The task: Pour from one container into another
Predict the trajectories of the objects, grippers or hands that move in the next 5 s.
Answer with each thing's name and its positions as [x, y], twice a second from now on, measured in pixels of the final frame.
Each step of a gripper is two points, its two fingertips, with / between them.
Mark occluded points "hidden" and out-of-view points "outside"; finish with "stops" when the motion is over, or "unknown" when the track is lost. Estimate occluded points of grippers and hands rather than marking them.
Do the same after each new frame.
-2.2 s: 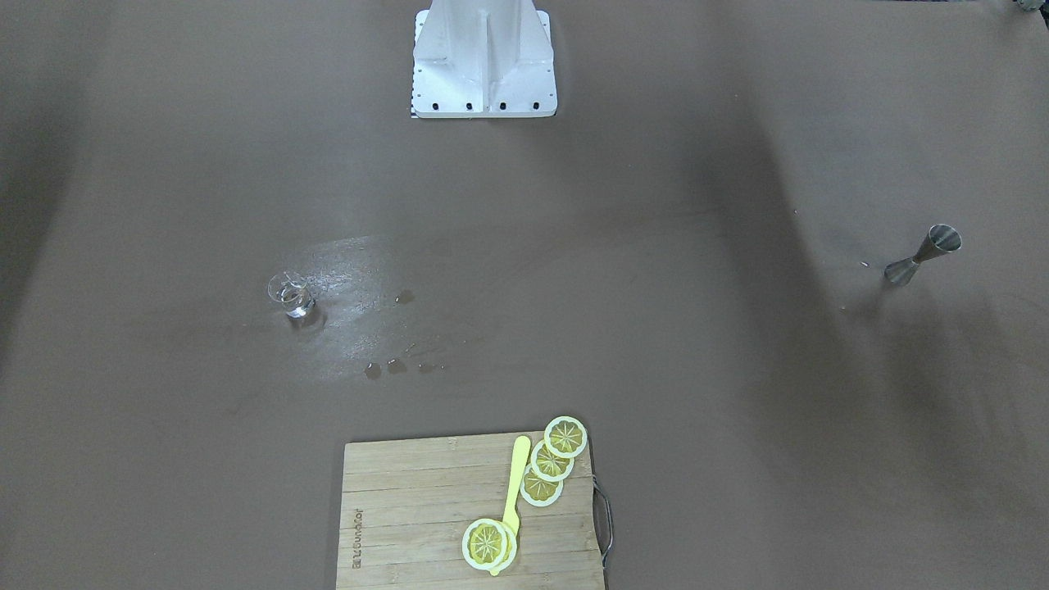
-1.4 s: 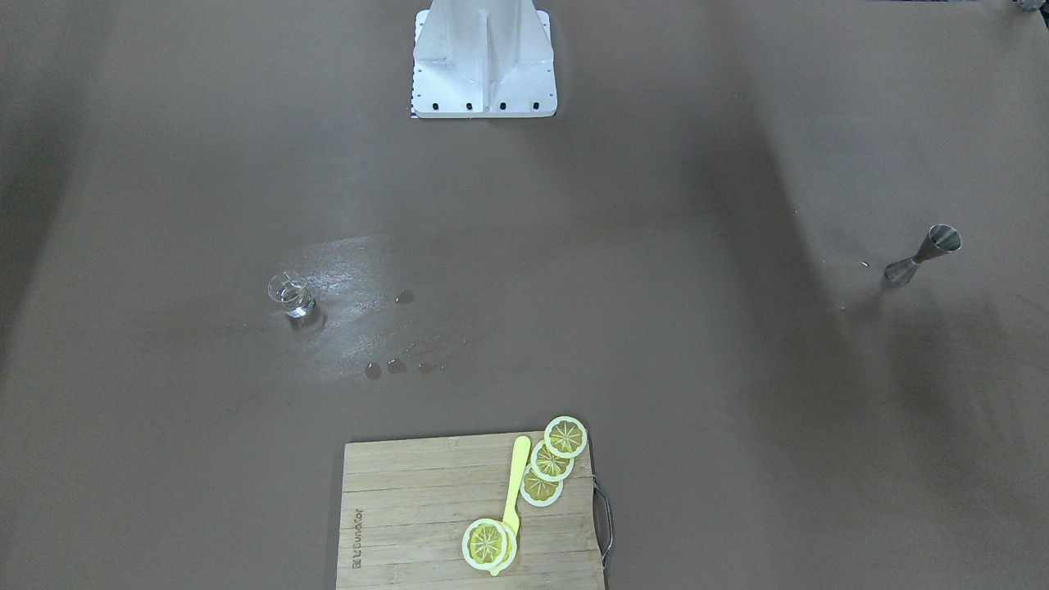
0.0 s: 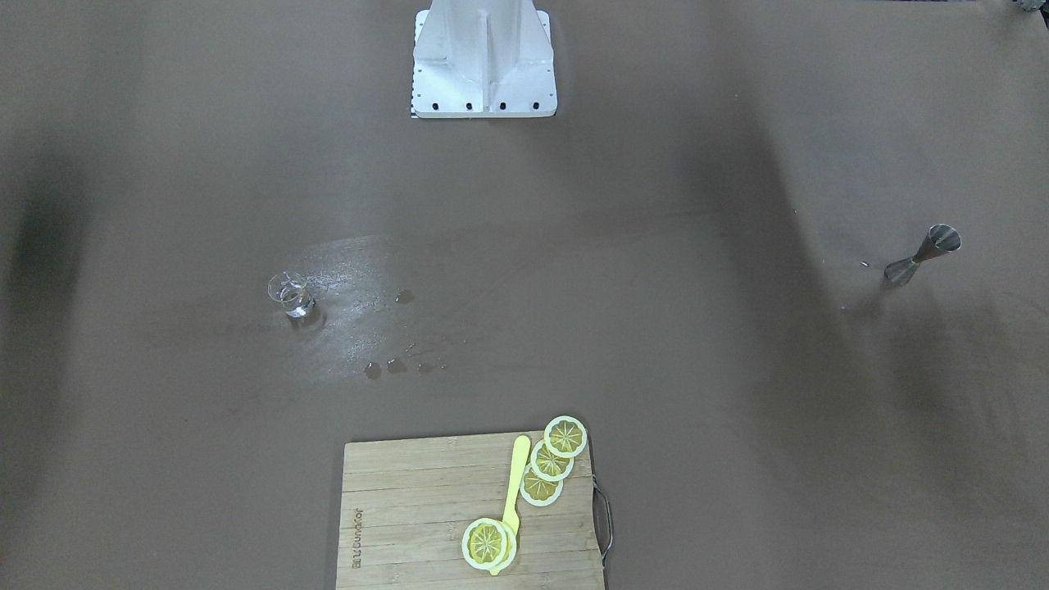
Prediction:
robot's right gripper: outside outside [23, 340]/outside [92, 321]/[42, 380] [123, 307]/[82, 369] [156, 290]/[124, 353] [200, 278]/[180, 338] [243, 277]/[230, 335] [277, 280]/[265, 335] [288, 278]/[278, 331] [297, 274]/[288, 327]

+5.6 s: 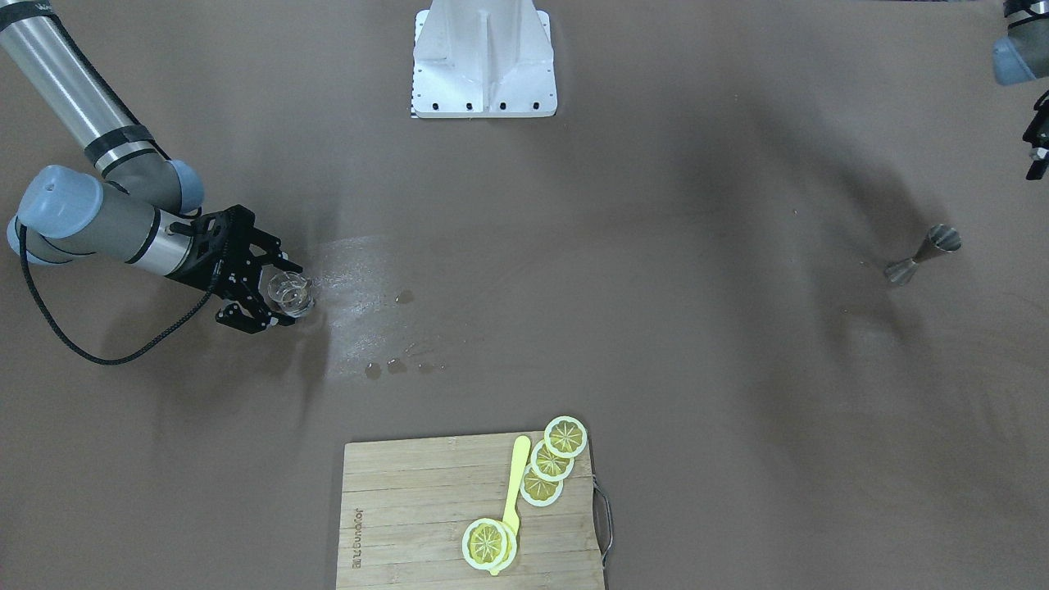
small clear glass measuring cup: [293, 298] [292, 297] [268, 307] [242, 319] [223, 323] [207, 323] [197, 316] [195, 301] [193, 286] [189, 279] [182, 281]
robot's left gripper: outside/[1037, 182] [1045, 188]/[986, 168] [1020, 190]/[961, 173] [991, 193]/[932, 181] [967, 189]/[910, 178] [948, 196]/[903, 183] [949, 206]/[904, 199] [957, 213]/[908, 212] [958, 219]/[909, 222] [954, 226]/[907, 229] [940, 240]/[894, 246]
robot's right gripper: [305, 275]/[298, 322] [305, 286]/[301, 316] [296, 293]/[291, 321] [263, 309]/[254, 339] [226, 327]/[217, 357] [220, 328]/[210, 359] [218, 305]/[208, 338] [218, 281]/[209, 316] [216, 275]/[207, 310] [208, 271]/[199, 306] [203, 269]/[194, 305]

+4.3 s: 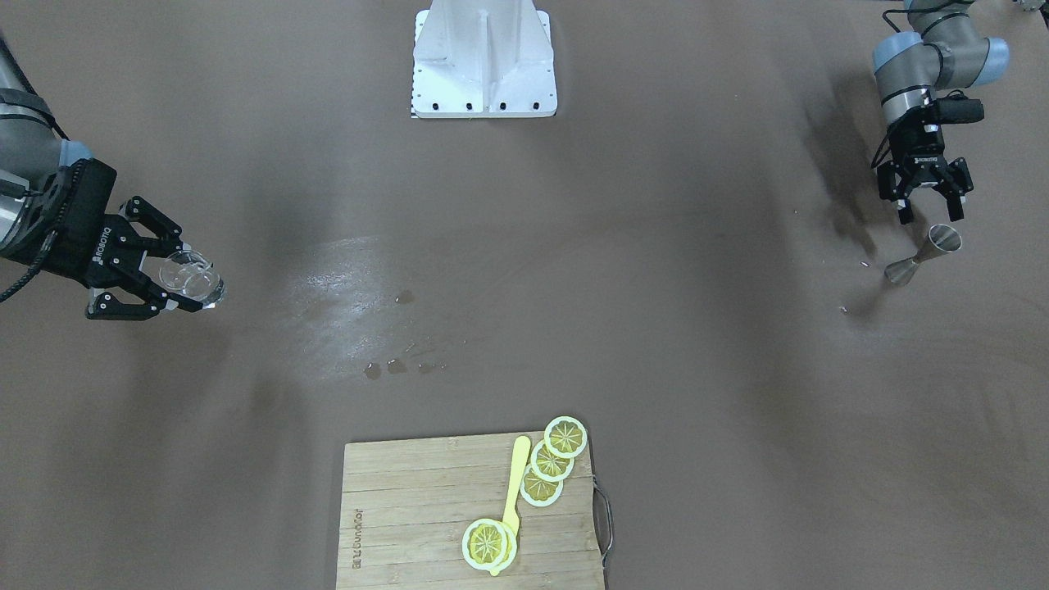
small clear glass measuring cup: [192, 279] [185, 280] [179, 282] [178, 283] [177, 284] [180, 284] [188, 280] [196, 276] [210, 272] [239, 267] [265, 263]
steel double-cone jigger: [921, 257] [921, 257] [921, 257] [921, 257] [921, 257] [898, 256] [825, 251] [752, 246] [679, 260] [607, 310] [539, 317]
robot's left gripper: [956, 222]/[909, 225] [945, 231]/[899, 236] [940, 251]/[894, 261] [945, 265]/[903, 277] [937, 276]/[921, 281] [929, 277]/[918, 280] [879, 279]/[868, 280] [772, 280]/[759, 278] [680, 285]/[665, 283] [615, 361]/[598, 360] [546, 382]/[529, 380]
robot's right gripper: [213, 271]/[205, 306] [205, 269]/[196, 305] [202, 272]/[192, 308] [203, 274]/[193, 310] [202, 275]/[191, 311] [202, 275]/[192, 311] [205, 273]/[195, 310] [209, 269]/[199, 305] [233, 260]/[224, 297] [265, 255]/[257, 292] [297, 253]/[290, 290]

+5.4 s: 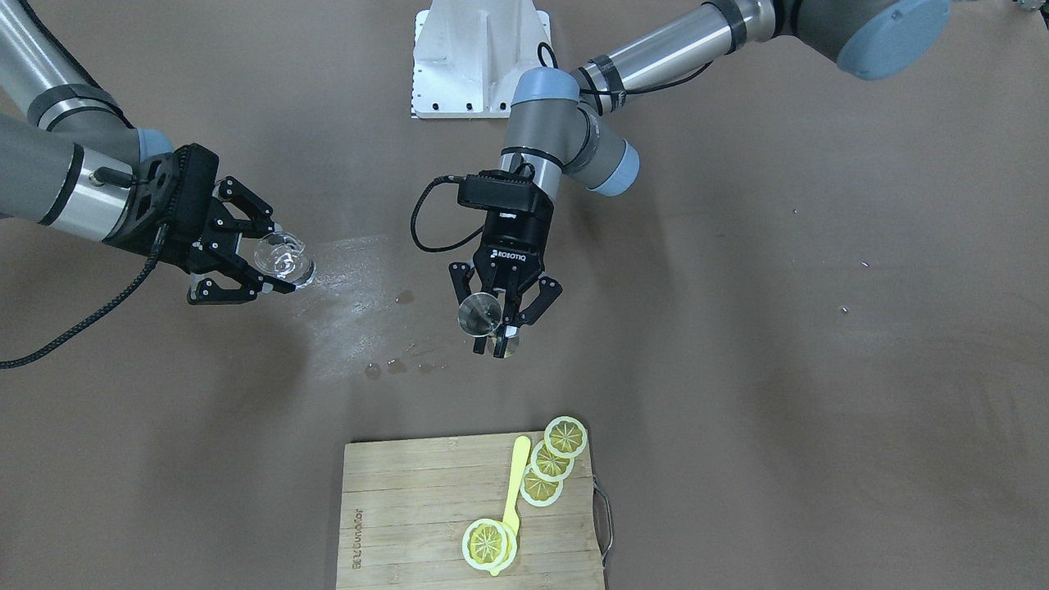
small clear glass measuring cup: [284, 261] [290, 272] [295, 283] [317, 292] [354, 298] [389, 303] [410, 297] [413, 293] stops
robot's left gripper: [498, 364]/[481, 360] [499, 358]/[483, 355] [499, 359]/[482, 358] [497, 358]/[480, 357] [491, 355]/[474, 353] stops
robot's right gripper: [304, 249]/[298, 286] [307, 256]/[298, 296] [305, 275]/[297, 316] [333, 286]/[331, 327] [374, 300]/[377, 341] [391, 298]/[394, 340] [411, 291]/[413, 334] [411, 283]/[411, 326] [418, 272]/[417, 313] [407, 271]/[406, 313] [404, 275]/[402, 317]

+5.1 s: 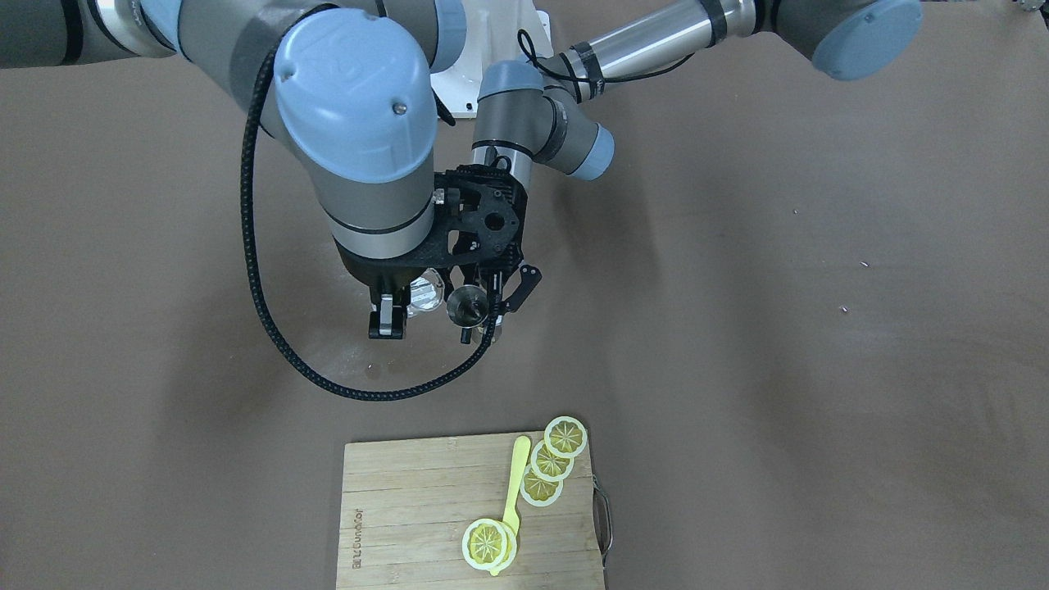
small clear glass measuring cup: [416, 292] [415, 299] [415, 299] [416, 297] [419, 296] [424, 296] [429, 295] [436, 297] [423, 303] [361, 321] [298, 339]
steel double-cone jigger: [475, 313] [475, 313] [476, 314] [477, 314] [477, 315] hidden hidden hidden hidden hidden [662, 372]
robot's left gripper: [483, 352]/[467, 349] [484, 352]/[467, 350] [486, 354]/[470, 352] [486, 354]/[470, 352] [487, 355]/[471, 353] [487, 356]/[471, 354] [477, 346]/[460, 344] [476, 346]/[460, 343] [481, 348]/[464, 345] [503, 359]/[486, 357] [609, 405]/[591, 404]
robot's right gripper: [406, 277]/[404, 319] [413, 281]/[414, 323] [410, 270]/[413, 312] [413, 273]/[417, 315] [409, 273]/[415, 316] [416, 273]/[421, 316] [421, 271]/[427, 315] [425, 271]/[431, 314] [434, 276]/[440, 320] [380, 297]/[385, 343] [311, 326]/[315, 373]

